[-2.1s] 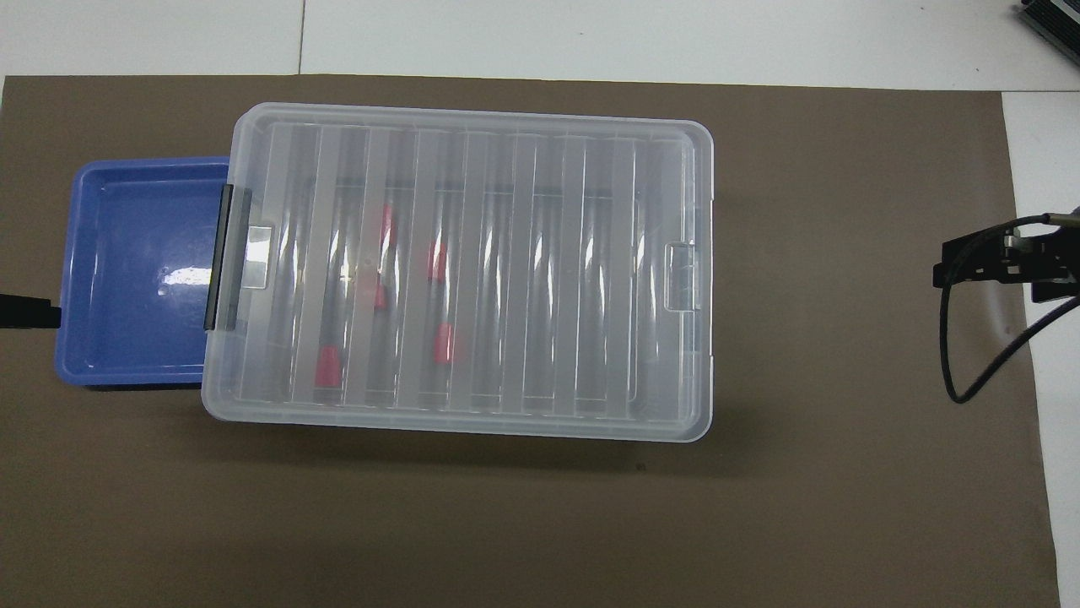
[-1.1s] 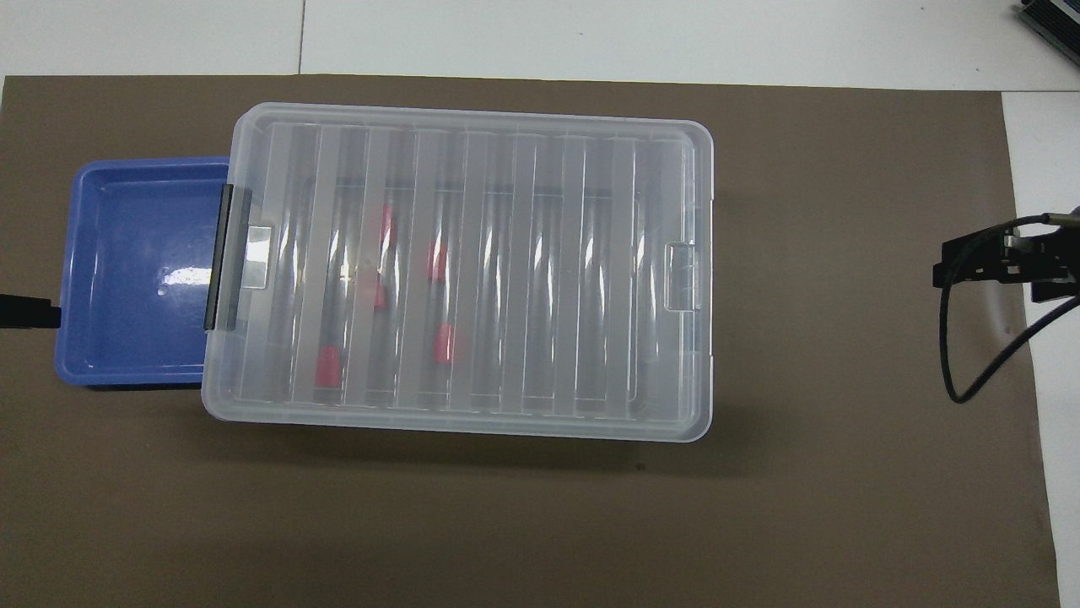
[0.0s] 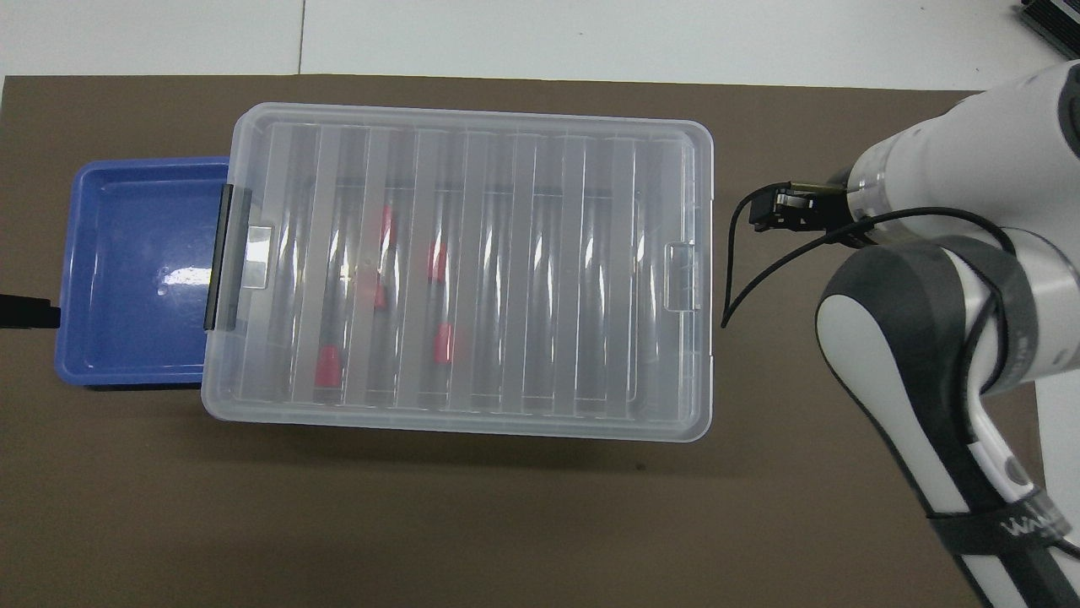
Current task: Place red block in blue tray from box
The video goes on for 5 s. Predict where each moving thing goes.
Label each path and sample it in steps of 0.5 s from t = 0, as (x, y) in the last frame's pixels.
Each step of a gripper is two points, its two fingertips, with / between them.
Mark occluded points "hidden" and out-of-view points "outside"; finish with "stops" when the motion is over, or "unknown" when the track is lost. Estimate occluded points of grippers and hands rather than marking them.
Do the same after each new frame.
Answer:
clear plastic box lid: (464, 272) (464, 272) (464, 272) (477, 272) (549, 274) (604, 276) (634, 277) (650, 277) stops
robot's left gripper: (46, 316)/outside (46, 316)/outside (46, 316)/outside (46, 316)/outside (46, 316)/outside (48, 315)/outside (51, 315)/outside (58, 314)/outside (127, 298)/(39, 297) (224, 274)/(140, 289) (320, 258)/(247, 271)
robot's right gripper: (828, 233)/(764, 222) (764, 232)/(703, 220) (745, 250)/(686, 240) (756, 261)/(698, 253) (838, 250)/(778, 249) (893, 247)/(833, 252) (913, 248)/(854, 254) (934, 249)/(875, 252) (939, 245)/(875, 249) (939, 225)/(867, 222) (968, 238)/(888, 231)

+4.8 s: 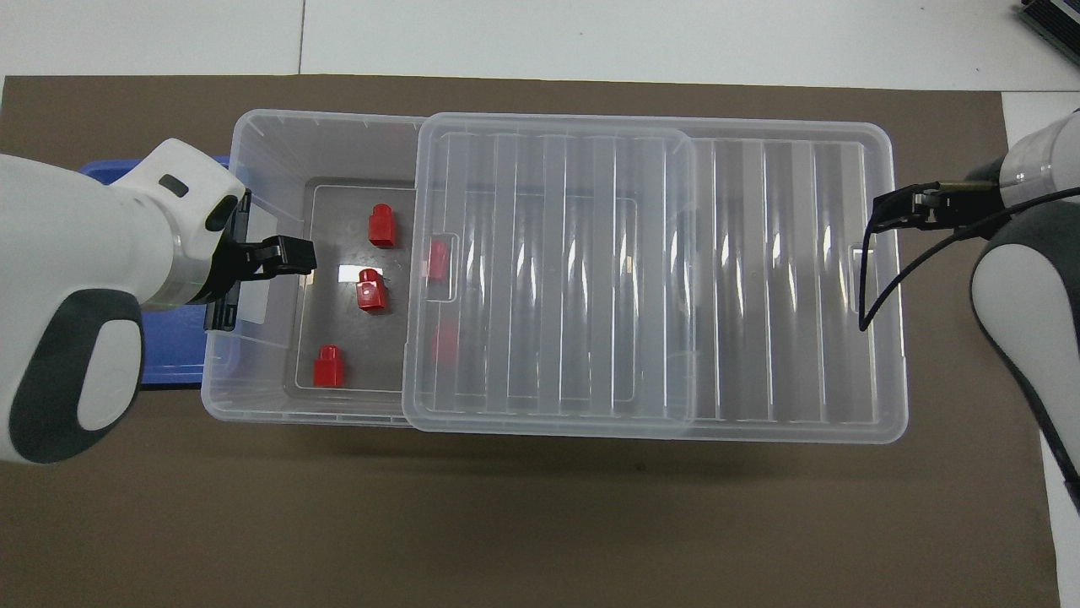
red block: (370, 291) (370, 291) (370, 291) (370, 291) (370, 291) (372, 291) (365, 289) (319, 276) (211, 262) (113, 252) (99, 261)
robot's left gripper: (297, 262)/(220, 278) (341, 257)/(272, 269) (380, 281)/(317, 291) (391, 303)/(333, 312) (399, 298)/(345, 307) (394, 292)/(350, 298) (381, 291)/(360, 295) (337, 268)/(312, 273) (196, 262)/(166, 264) (102, 256)/(74, 254) (125, 278)/(99, 277)
robot's right gripper: (953, 230)/(876, 223) (991, 268)/(904, 261) (1003, 285)/(914, 279) stops

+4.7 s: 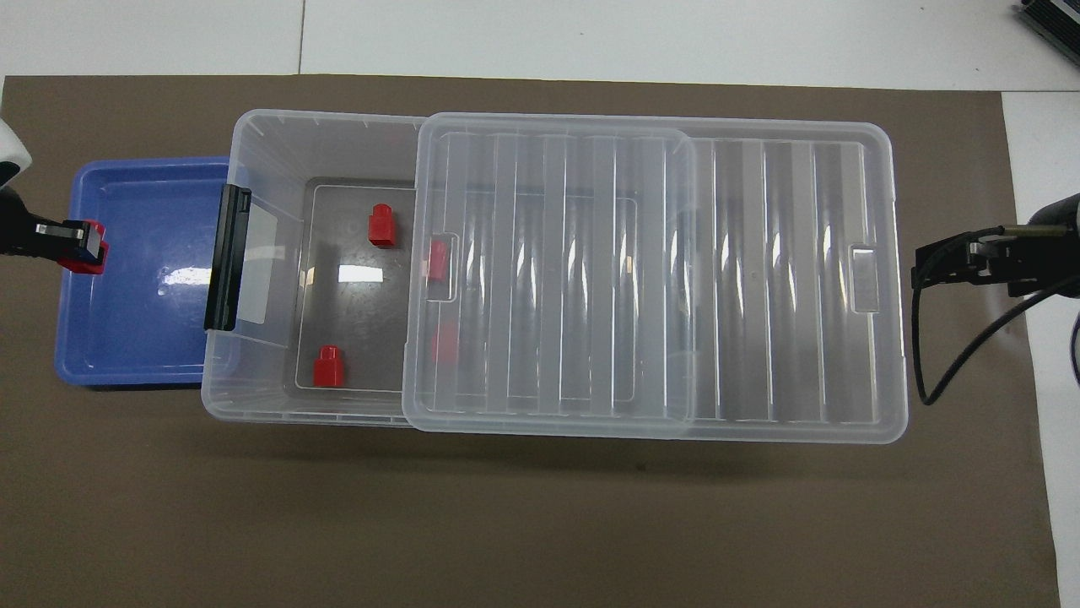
clear plastic box lid: (655, 277) (655, 277) (655, 277) (655, 277) (655, 277) (655, 277) (655, 277) (655, 277) (647, 277) (599, 276) (541, 275)
red block: (84, 248) (106, 267) (127, 280) (142, 274) (147, 275) (157, 280) stops
robot's left gripper: (108, 260)/(81, 259) (126, 287)/(102, 287) (139, 282)/(115, 282) (150, 278)/(127, 277) (161, 281)/(138, 281) (169, 284)/(137, 283) (162, 267)/(97, 263) (114, 252)/(39, 247) (130, 257)/(55, 249) (105, 260)/(25, 251) (94, 267)/(12, 257)
robot's right gripper: (1008, 286)/(919, 278) (1008, 288)/(918, 281) (1008, 289)/(918, 282) (995, 280)/(926, 273) (971, 263)/(966, 263) (1005, 250)/(1005, 249) (978, 255)/(977, 255) (925, 260)/(925, 260) (901, 265)/(900, 265) (840, 266)/(840, 266) (760, 278)/(759, 278)

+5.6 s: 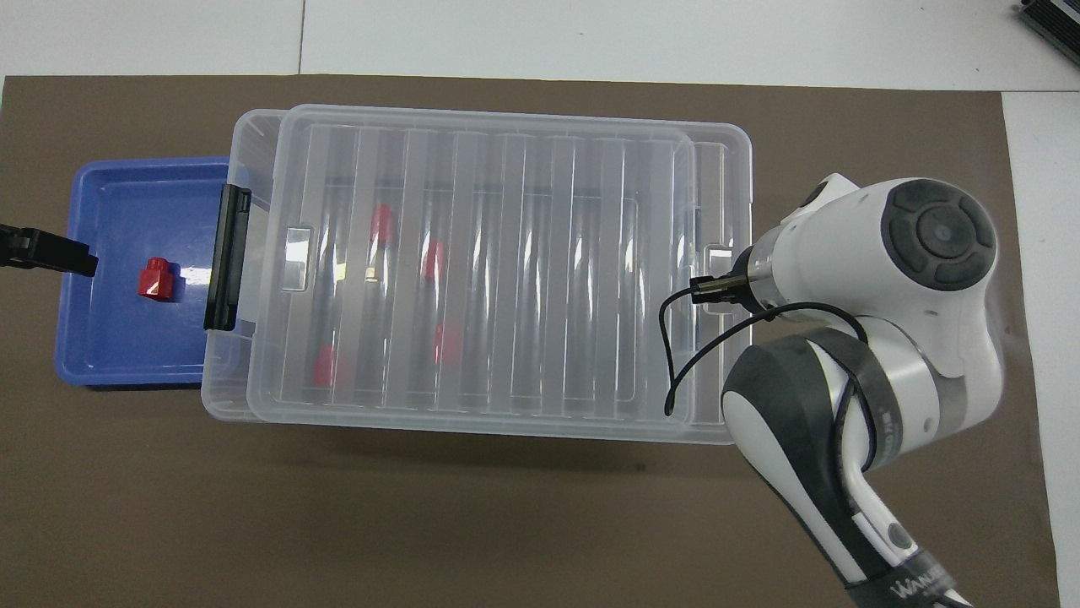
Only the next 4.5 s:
clear plastic box lid: (508, 274) (508, 274) (486, 273) (467, 272) stops
robot's left gripper: (77, 271)/outside (45, 281)/outside (40, 284)/outside (136, 279)/(43, 249) (115, 277)/(20, 250) (109, 276)/(13, 251) stops
robot's right gripper: (729, 277)/(728, 277) (773, 277)/(772, 277) (731, 289)/(730, 289) (716, 289)/(716, 289) (778, 277)/(754, 277) (903, 285)/(823, 280) (958, 269)/(869, 261) (967, 272)/(877, 263) (965, 286)/(875, 278) (959, 292)/(869, 283)

